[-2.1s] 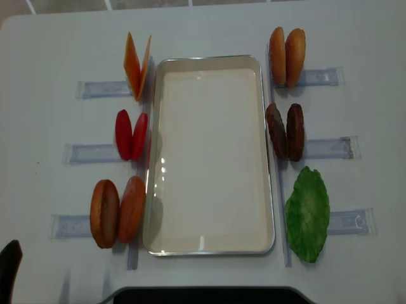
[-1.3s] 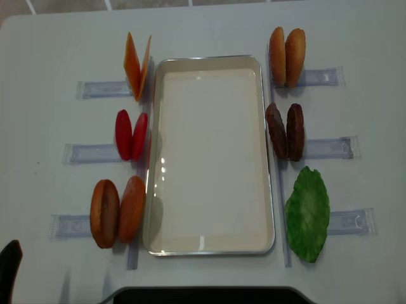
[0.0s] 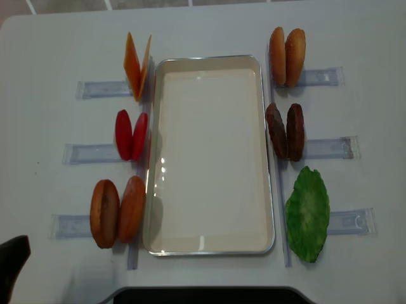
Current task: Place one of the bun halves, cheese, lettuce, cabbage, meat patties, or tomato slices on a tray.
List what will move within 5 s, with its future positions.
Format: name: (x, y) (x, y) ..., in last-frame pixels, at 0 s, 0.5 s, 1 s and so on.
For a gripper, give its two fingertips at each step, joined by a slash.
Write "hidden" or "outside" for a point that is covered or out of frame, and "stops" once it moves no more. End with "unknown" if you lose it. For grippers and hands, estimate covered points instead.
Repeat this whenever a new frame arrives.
flat bun half: (132, 210) (132, 210) (132, 210) (132, 210) (132, 210) (132, 210) (132, 210) (131, 211) (144, 182) (141, 159) (140, 144)
robot's left gripper: outside/(28, 211) outside/(32, 177) outside/(41, 178) (36, 169)/(79, 161) (89, 178)/(133, 175) (118, 182)/(159, 180) (127, 192)/(165, 191) (135, 195)/(149, 195) (148, 163)/(157, 163) (143, 142)/(152, 141) (136, 127)/(145, 126)

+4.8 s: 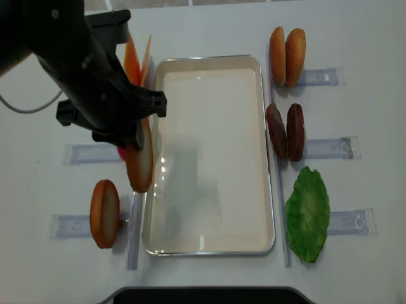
flat bun half: (139, 155) (144, 132) (165, 108) (200, 104) (207, 118) (214, 132) (213, 137) (211, 139) (208, 143) (204, 148) (201, 153)
robot's left gripper: (138, 138)/(148, 137) (146, 117)/(155, 115) (173, 91)/(182, 90) (213, 91)/(220, 88) (224, 104)/(231, 102) (228, 118)/(235, 115) (227, 119)/(234, 117) (218, 125)/(231, 121) (201, 137)/(220, 133) (193, 123)/(214, 120) (169, 72)/(195, 69)

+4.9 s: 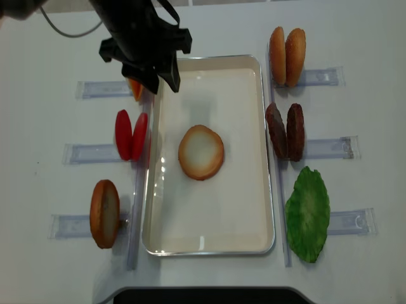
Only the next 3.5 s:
robot's left gripper: (174, 83)/(197, 80) (143, 59)/(187, 57) (14, 36)/(59, 34) outside/(17, 108) outside/(19, 219) outside/(0, 208) outside/(9, 209) outside/(11, 209)

